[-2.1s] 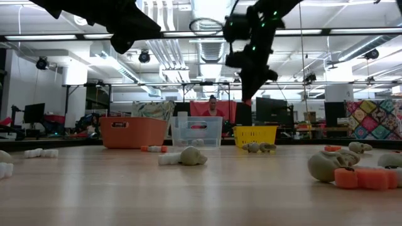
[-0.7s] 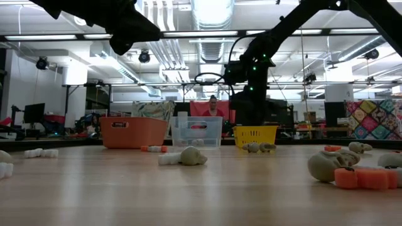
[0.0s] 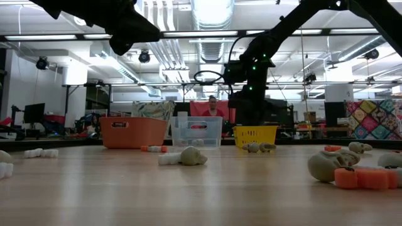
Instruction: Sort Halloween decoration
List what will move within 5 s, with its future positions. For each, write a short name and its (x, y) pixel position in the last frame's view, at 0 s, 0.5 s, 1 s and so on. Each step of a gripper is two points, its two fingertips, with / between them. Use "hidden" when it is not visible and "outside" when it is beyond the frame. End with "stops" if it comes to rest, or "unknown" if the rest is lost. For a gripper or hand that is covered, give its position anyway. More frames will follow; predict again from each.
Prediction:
robot's left gripper: (157, 38)/(157, 33) (157, 38)/(157, 33) (152, 48)/(153, 43) (141, 57)/(141, 52) (138, 53)/(137, 47) (142, 47)/(141, 41) (144, 45)/(143, 39) (145, 42)/(144, 37) (148, 38)/(146, 32) stops
robot's right gripper: (250, 132)/(252, 132) (247, 132)/(253, 132) (239, 105)/(245, 106) (232, 76)/(234, 78) (254, 83)/(254, 85) (257, 112)/(255, 112) (246, 121)/(246, 119) (247, 125)/(247, 124) (249, 130)/(249, 128) (250, 134)/(250, 133) (250, 135)/(250, 132)

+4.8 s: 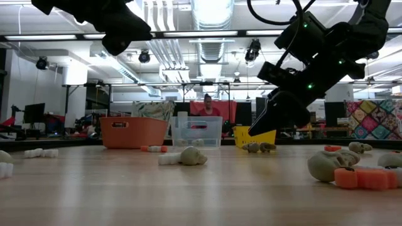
small beige skull: (251, 148) (251, 148) (251, 148) (251, 148) (251, 148) (246, 143) (240, 136) (234, 130) (210, 92) (193, 89) (196, 113)
small beige skull: (268, 148) (268, 148) (268, 148) (268, 148) (268, 148) (274, 147) (283, 147) (292, 146) stops
robot's left gripper: (150, 37)/(148, 31) (150, 37)/(148, 31) (150, 37)/(148, 31) (151, 39)/(150, 34) (151, 39)/(150, 34) (151, 39)/(150, 34) (151, 39)/(150, 34) (151, 39)/(150, 34) (151, 30)/(150, 25) (139, 3)/outside (139, 4)/outside
robot's right gripper: (250, 135)/(250, 133) (250, 135)/(250, 132) (254, 141)/(255, 138) (248, 136)/(250, 134) (249, 135)/(251, 133) (246, 153)/(248, 149) (245, 156)/(246, 154) (231, 137)/(231, 136) (203, 90)/(203, 90) (188, 89)/(188, 89) (194, 117)/(194, 117)

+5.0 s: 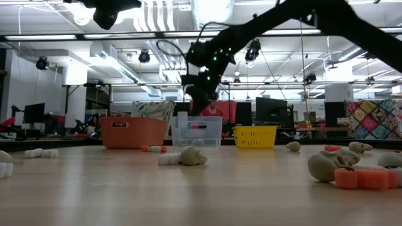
small beige skull: (196, 113) (197, 125) (199, 137) (199, 142) stops
robot's left gripper: (139, 4)/outside (140, 7)/(139, 2) (143, 11)/(141, 6) (143, 20)/(142, 15) (149, 34)/(149, 29) (149, 35)/(148, 28) (140, 29)/(138, 20) (78, 78)/(77, 70) (27, 128)/(19, 125) (43, 140)/(36, 141) (49, 149)/(38, 154)
robot's right gripper: (194, 117)/(194, 117) (201, 131)/(201, 131) (197, 132)/(198, 131) (205, 97)/(206, 98) (233, 49)/(232, 52) (243, 45)/(242, 48) (271, 73)/(268, 77) (284, 72)/(282, 77) (285, 69)/(283, 74) stops

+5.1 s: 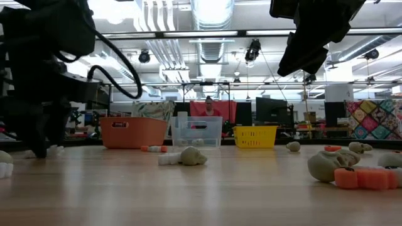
white ghost figurine: (53, 151) (54, 150) (71, 128) (89, 105) (126, 82) (142, 91) hidden hidden hidden hidden hidden
robot's left gripper: (56, 149)/(43, 155) (63, 146)/(50, 153) (59, 149)/(56, 150) (77, 123)/(77, 123) (134, 71)/(134, 71) (146, 85)/(146, 85) (141, 119)/(141, 119) (139, 129)/(139, 129) (135, 133)/(136, 133) (136, 132)/(137, 132) (160, 89)/(161, 88)
robot's right gripper: (283, 69)/(281, 74) (281, 70)/(279, 75) (279, 71)/(278, 75) (279, 71)/(278, 75) (270, 65)/(269, 69) (260, 57)/(259, 61) (258, 60)/(257, 63) stops

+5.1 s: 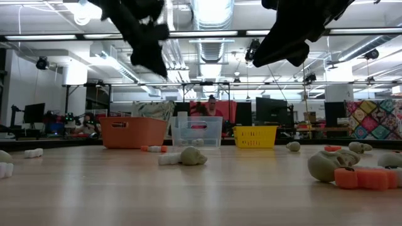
orange Halloween figurine: (332, 149) (332, 149) (332, 149) (332, 149) (332, 149) (332, 149) (332, 149) (332, 149) (340, 149) (339, 148) (306, 127)
robot's left gripper: (165, 75)/(166, 73) (166, 33)/(166, 28) (166, 37)/(166, 31) (168, 35)/(167, 29) stops
robot's right gripper: (255, 61)/(255, 64) (250, 63)/(251, 66) (262, 93)/(265, 96) (320, 121)/(322, 120) (327, 121)/(325, 121) (340, 131)/(332, 128) (343, 140)/(336, 136) (331, 143)/(326, 139) (337, 160)/(331, 156) (329, 153)/(329, 152) (298, 121)/(298, 121)

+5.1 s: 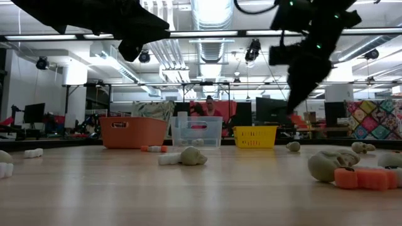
orange Halloween figurine: (298, 121) (245, 110) (229, 146) (229, 146) (229, 146) (229, 146) (229, 146) (229, 146) (229, 146) (233, 146) (238, 145)
robot's left gripper: (168, 33)/(168, 28) (168, 33)/(168, 27) (168, 34)/(167, 29) (167, 31)/(166, 24) (165, 27)/(164, 20) (161, 17)/(160, 12) (149, 22)/(149, 19) (144, 20)/(143, 16) stops
robot's right gripper: (285, 113)/(285, 113) (242, 96)/(242, 96) (238, 121)/(238, 120) (228, 104)/(228, 104) (229, 116)/(229, 115) (227, 131)/(227, 131) (228, 137)/(228, 136) (230, 138)/(230, 137) (228, 141)/(228, 141) (233, 145)/(233, 145) (229, 123)/(229, 123)

